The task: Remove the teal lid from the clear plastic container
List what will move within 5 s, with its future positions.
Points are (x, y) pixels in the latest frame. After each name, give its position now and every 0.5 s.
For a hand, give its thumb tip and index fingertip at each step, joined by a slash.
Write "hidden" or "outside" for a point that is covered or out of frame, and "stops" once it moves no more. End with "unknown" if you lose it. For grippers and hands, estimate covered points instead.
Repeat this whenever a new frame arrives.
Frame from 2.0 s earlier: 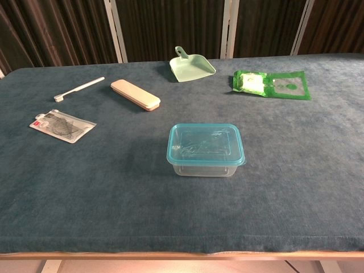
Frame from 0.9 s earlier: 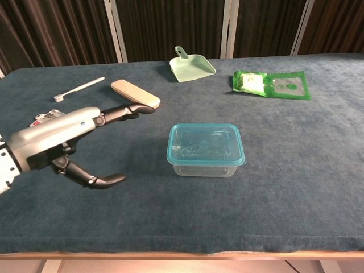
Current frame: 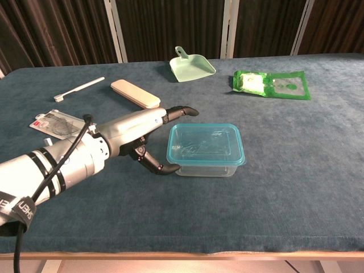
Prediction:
teal plastic lid: (205, 144) (206, 144) (206, 140) (206, 141) (208, 140) (211, 139) (214, 143) (211, 162) (208, 164) stops
clear plastic container: (205, 152) (206, 152) (206, 148) (206, 149) (207, 148) (210, 147) (213, 151) (210, 170) (207, 172) (204, 169) (204, 172)
left robot hand: (180, 167)/(198, 113) (184, 167)/(200, 117) (184, 162)/(200, 112) (187, 164)/(204, 116) (193, 162)/(211, 115) (197, 162)/(215, 118) (198, 167)/(217, 122) (193, 186)/(216, 136) (191, 190)/(213, 138) (189, 186)/(211, 133) (189, 190)/(210, 137)
right robot hand: outside outside outside outside outside outside outside (363, 173)/(346, 106) (317, 198)/(284, 157) (276, 196)/(251, 173) (255, 193)/(235, 173)

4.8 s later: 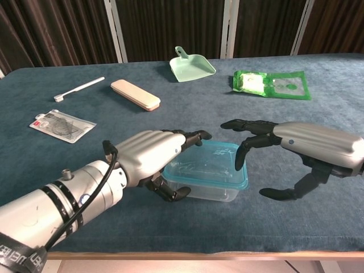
left robot hand: (190, 189)/(211, 136) (188, 191)/(209, 138) (187, 191)/(208, 138) (187, 191)/(208, 139) (186, 191)/(208, 140) (185, 192)/(208, 141) (185, 192)/(209, 141) (185, 192)/(209, 140) (187, 193)/(210, 141) (187, 195)/(211, 143) (186, 197)/(211, 144)
right robot hand: (260, 192)/(238, 169) (247, 196)/(231, 178) (241, 194)/(227, 177) (237, 191)/(224, 175) (236, 187)/(224, 171) (236, 184)/(224, 168) (238, 185)/(225, 168) (238, 183)/(225, 166) (240, 181)/(226, 163) (240, 176)/(226, 158) (239, 172)/(225, 154)

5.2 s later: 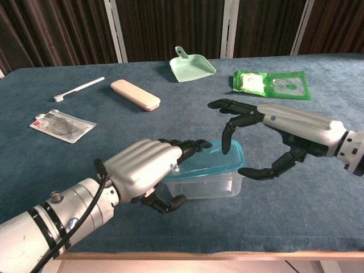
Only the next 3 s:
teal plastic lid: (204, 160) (204, 163) (203, 163) (208, 139) (229, 90) (276, 125) (280, 157)
left robot hand: (185, 197)/(212, 145) (185, 198)/(212, 146) (189, 199)/(214, 143) (189, 184)/(214, 122) (143, 141)/(163, 78) (94, 148)/(113, 91) (56, 163)/(80, 108)
right robot hand: (239, 171)/(225, 153) (233, 173)/(222, 157) (227, 171)/(224, 163) (226, 140)/(228, 134) (250, 88)/(255, 84) (291, 125)/(293, 118) (334, 177)/(282, 117)

